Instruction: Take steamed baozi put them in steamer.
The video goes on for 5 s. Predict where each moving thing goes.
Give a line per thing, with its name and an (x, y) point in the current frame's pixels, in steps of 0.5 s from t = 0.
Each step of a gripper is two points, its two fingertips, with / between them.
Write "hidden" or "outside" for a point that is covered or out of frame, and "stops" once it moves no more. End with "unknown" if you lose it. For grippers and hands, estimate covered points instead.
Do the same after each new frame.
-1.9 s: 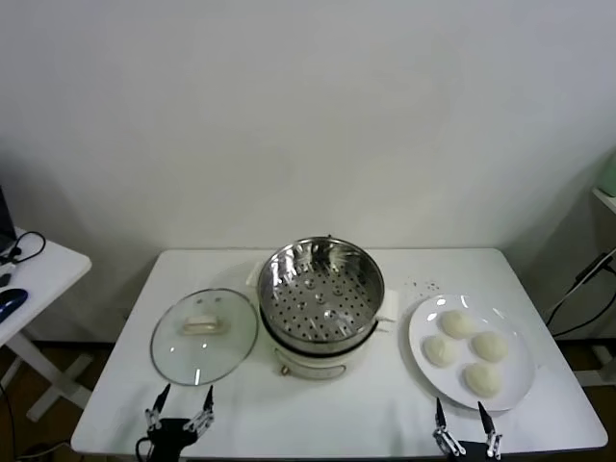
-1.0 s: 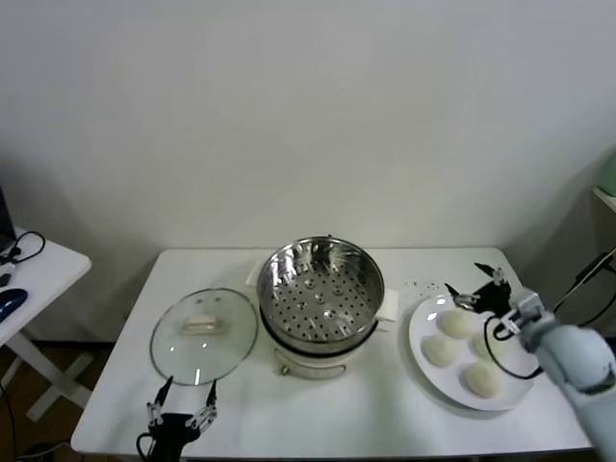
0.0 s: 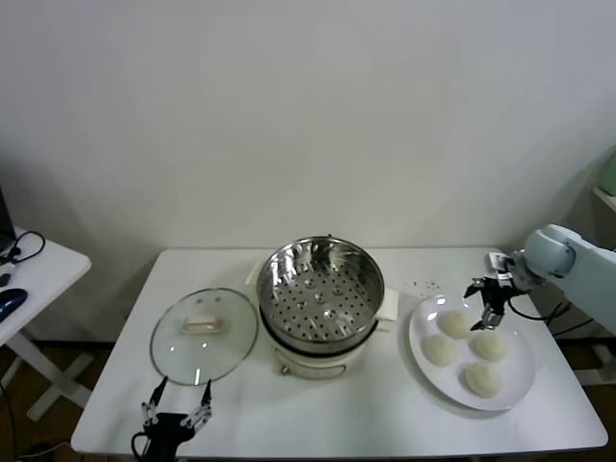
white steamed baozi: (456, 323) (455, 323) (455, 323) (455, 321) (452, 299) (415, 233) (337, 240) (327, 264) (326, 269) stops
robot's left gripper: (164, 385)/(206, 387) (161, 388)/(202, 390) (157, 392)/(199, 394) (157, 392)/(199, 394) (156, 395)/(198, 397) (156, 394)/(198, 396) (152, 390)/(195, 391) (152, 390)/(194, 391) stops
robot's right gripper: (464, 303)/(469, 335) (455, 306)/(463, 336) (449, 310)/(458, 340) (451, 310)/(458, 332) (446, 292)/(457, 311) (386, 219)/(406, 236) (319, 242)/(344, 252) (315, 269)/(338, 274) (312, 273)/(335, 277) (308, 269)/(341, 276) (355, 244)/(387, 265)

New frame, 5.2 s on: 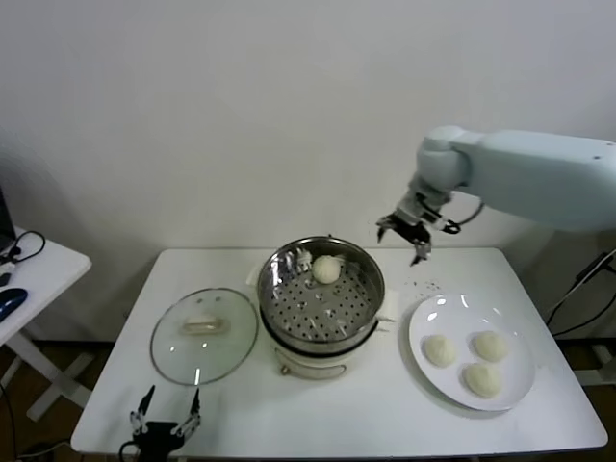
white steamed baozi: (440, 350) (440, 350) (440, 350) (439, 350) (439, 349) (434, 315) (383, 258) (332, 252) (299, 279) (293, 286) (294, 289)
robot's left gripper: (151, 394)/(193, 396) (146, 396)/(189, 397) (145, 401)/(188, 402) (145, 400)/(188, 402) (144, 400)/(187, 402) (146, 401)/(189, 403) (147, 397)/(190, 400) (142, 398)/(185, 401) stops
robot's right gripper: (396, 251)/(424, 279) (434, 302)/(449, 337) (437, 325)/(446, 361) (440, 334)/(448, 369) (436, 340)/(443, 368) (433, 316)/(440, 342) (385, 234)/(392, 263) (306, 245)/(314, 274) (293, 269)/(299, 296) (291, 280)/(298, 306) (296, 265)/(307, 299)

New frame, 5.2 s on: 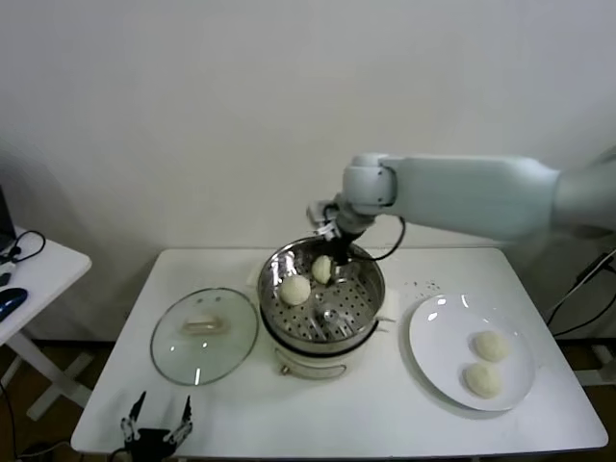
white steamed baozi: (482, 379) (482, 379) (482, 379) (482, 379) (484, 379) (480, 369) (470, 341) (426, 268) (351, 252) (329, 304) (323, 326)
robot's right gripper: (317, 257)/(329, 292) (427, 298)/(444, 337) (466, 348)/(482, 387) (483, 358)/(499, 397) (483, 364)/(497, 403) (479, 363)/(491, 396) (471, 343)/(483, 372) (427, 244)/(445, 271) (336, 242)/(366, 262) (317, 299)/(347, 310) (309, 324)/(338, 333)

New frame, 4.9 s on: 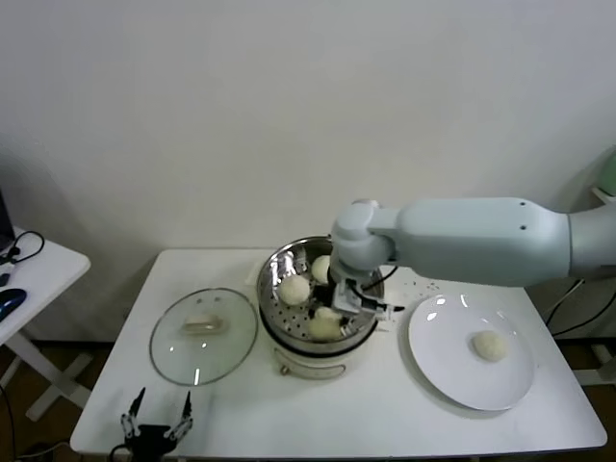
white steamed baozi: (490, 346) (490, 346) (490, 346) (490, 346) (489, 346) (489, 346) (488, 346) (451, 305) (415, 265) (383, 262) (353, 282)
robot's left gripper: (141, 396)/(185, 398) (141, 397)/(184, 399) (140, 396)/(184, 399) (140, 395)/(184, 398) (139, 399)/(183, 401) (133, 406)/(178, 408) (134, 408)/(178, 410) (133, 407)/(178, 409) (134, 404)/(178, 406) (134, 399)/(179, 401) (132, 399)/(177, 401)
robot's right gripper: (311, 321)/(340, 329) (298, 325)/(334, 336) (344, 268)/(381, 289) (461, 275)/(488, 310) (501, 310)/(518, 346) (494, 327)/(508, 362) (486, 332)/(497, 367) (484, 331)/(492, 356) (433, 265)/(442, 292) (370, 246)/(382, 276) (351, 271)/(362, 299)

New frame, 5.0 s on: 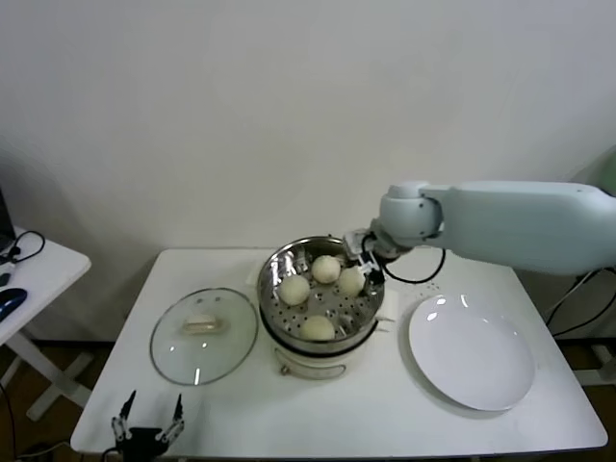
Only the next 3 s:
white steamed baozi: (353, 282) (351, 288) (349, 294) stops
robot's left gripper: (132, 399)/(177, 401) (131, 398)/(175, 400) (130, 398)/(174, 399) (132, 388)/(177, 389) (139, 370)/(184, 370) stops
robot's right gripper: (351, 271)/(362, 299) (345, 285)/(356, 312) (343, 272)/(355, 308) (335, 194)/(327, 232) (367, 157)/(337, 184) (438, 246)/(400, 252) (459, 364)/(420, 362)

